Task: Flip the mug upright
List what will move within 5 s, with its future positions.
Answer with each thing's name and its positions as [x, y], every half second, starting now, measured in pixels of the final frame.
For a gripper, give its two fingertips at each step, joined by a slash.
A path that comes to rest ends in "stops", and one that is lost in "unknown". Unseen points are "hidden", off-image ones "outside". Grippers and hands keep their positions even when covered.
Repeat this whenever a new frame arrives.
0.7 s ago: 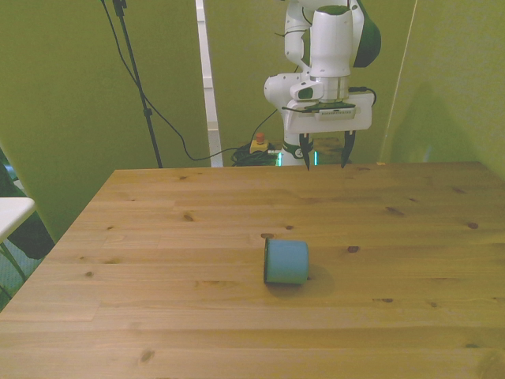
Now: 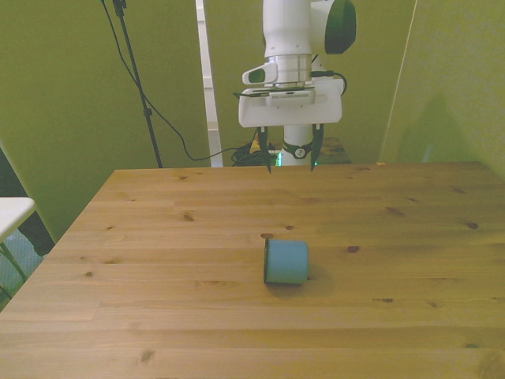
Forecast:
blue enamel mug: [286, 261] [286, 261] [286, 261] [286, 261] [286, 261] [286, 262] [290, 263] [298, 262] [312, 259] [316, 260] [315, 255]
gripper: [276, 167]/[313, 166] [248, 196]/[290, 193] [238, 222]/[278, 210] [245, 246]/[283, 229] [271, 255]/[304, 230] [290, 259]/[317, 229] [298, 259]/[324, 228] [302, 259]/[323, 234] [308, 252]/[317, 241] [315, 243]/[315, 242] [317, 233]/[317, 233]

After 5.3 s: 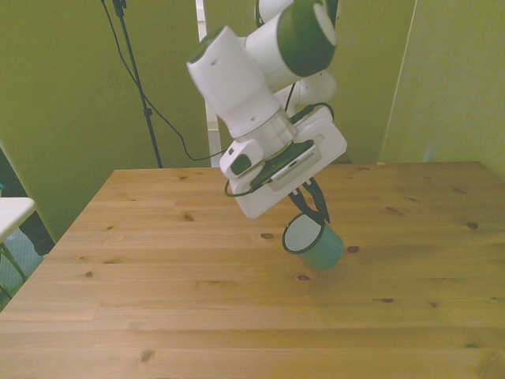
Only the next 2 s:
blue enamel mug: [313, 241] [310, 234] [301, 232] [297, 232] [294, 234]
gripper: [322, 221]/[322, 221] [323, 216]/[323, 216] [314, 217]/[314, 217] [312, 218]/[312, 218] [302, 206]/[316, 204]

